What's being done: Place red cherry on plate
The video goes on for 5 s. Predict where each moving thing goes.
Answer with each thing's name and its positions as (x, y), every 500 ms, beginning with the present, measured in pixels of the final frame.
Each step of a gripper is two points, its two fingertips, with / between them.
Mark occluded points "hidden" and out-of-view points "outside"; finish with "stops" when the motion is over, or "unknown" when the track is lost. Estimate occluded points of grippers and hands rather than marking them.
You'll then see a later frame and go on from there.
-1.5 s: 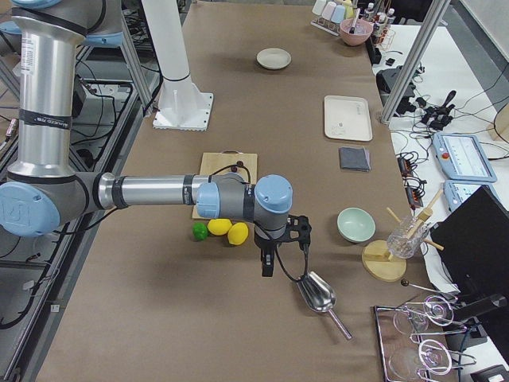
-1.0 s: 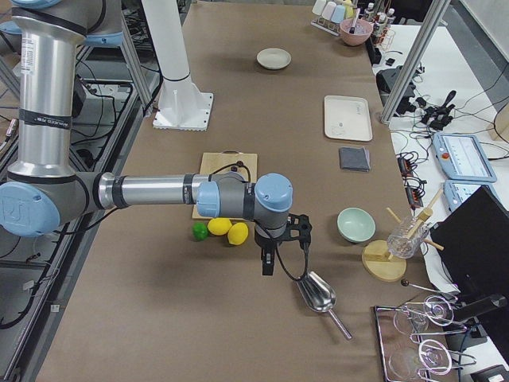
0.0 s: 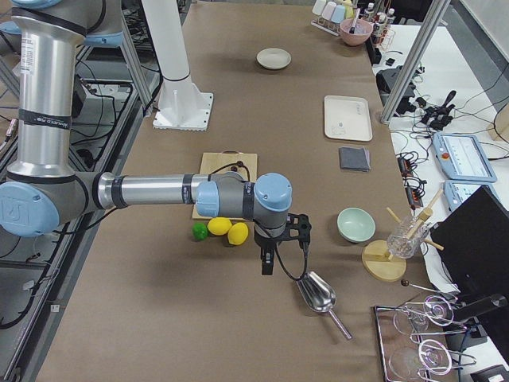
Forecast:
robot's left gripper: outside outside outside outside outside outside outside outside/(281, 0) (283, 21)/(280, 26) (275, 40)/(272, 46) (271, 47)/(268, 52)
robot's right gripper: (266, 243)/(266, 270) (267, 242)/(267, 269) (267, 241)/(268, 269) (268, 240)/(268, 268) (269, 236)/(270, 264) (269, 235)/(270, 263) (271, 231)/(272, 259) (272, 227)/(274, 255) stops

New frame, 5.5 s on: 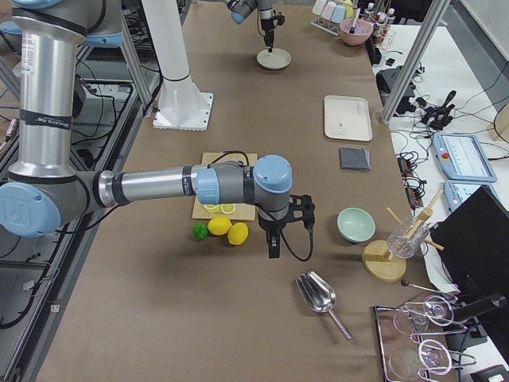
round cream plate: (274, 58) (273, 58) (276, 55) (283, 57) (279, 81) (274, 104) (273, 109) stops
robot's left gripper: (270, 51)/(269, 53) (270, 52)/(270, 52) (279, 46)/(279, 46) (291, 48)/(291, 49) (283, 76)/(283, 76) (271, 96)/(271, 96) (270, 98)/(270, 98) (281, 79)/(283, 84) (290, 67)/(292, 73) stops
robot's right gripper: (271, 226)/(273, 254) (271, 226)/(273, 253) (272, 225)/(275, 252) (277, 218)/(280, 245) (281, 208)/(286, 234) (285, 195)/(289, 220) (291, 161)/(294, 183) (286, 138)/(288, 156) (270, 134)/(272, 151) (251, 144)/(255, 161) (245, 148)/(249, 164)

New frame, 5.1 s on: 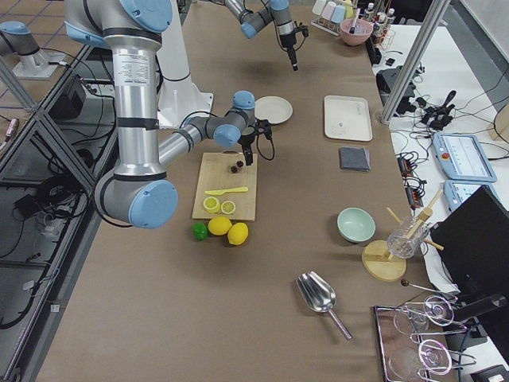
dark red cherry: (240, 164) (240, 164) (240, 164) (240, 164) (249, 148) (258, 131) (266, 118) (270, 114) (274, 111) stops
dark red cherry: (234, 169) (234, 169) (234, 169) (234, 169) (243, 152) (252, 136) (260, 122) (264, 118) (268, 113) stops
robot's left gripper: (293, 65)/(295, 71) (292, 67)/(294, 72) (292, 67)/(294, 72) (292, 67)/(294, 72) (293, 67)/(295, 72) (294, 67)/(295, 73) (296, 65)/(296, 71) (301, 59)/(302, 66) (304, 55)/(305, 62) (305, 54)/(307, 62) (310, 52)/(312, 59)
robot's right gripper: (244, 149)/(248, 165) (242, 154)/(246, 168) (240, 160)/(243, 171) (239, 163)/(241, 169) (244, 157)/(245, 162) (255, 139)/(257, 144) (266, 113)/(266, 117) (276, 104)/(277, 108) (275, 105)/(276, 110) (270, 94)/(272, 107) (289, 100)/(291, 114)

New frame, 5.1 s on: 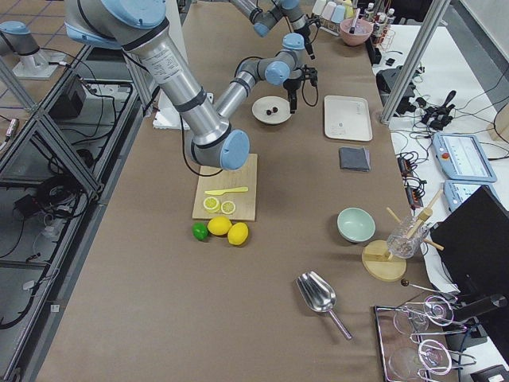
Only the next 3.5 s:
robot's left gripper: (311, 51)/(313, 58) (317, 34)/(317, 42) (309, 6)/(307, 15) outside/(297, 3) outside/(290, 0) outside outside outside
robot's right gripper: (291, 103)/(294, 117) (302, 134)/(309, 150) (301, 176)/(309, 198) (286, 209)/(291, 235) (269, 232)/(272, 259) (263, 239)/(265, 266) stops

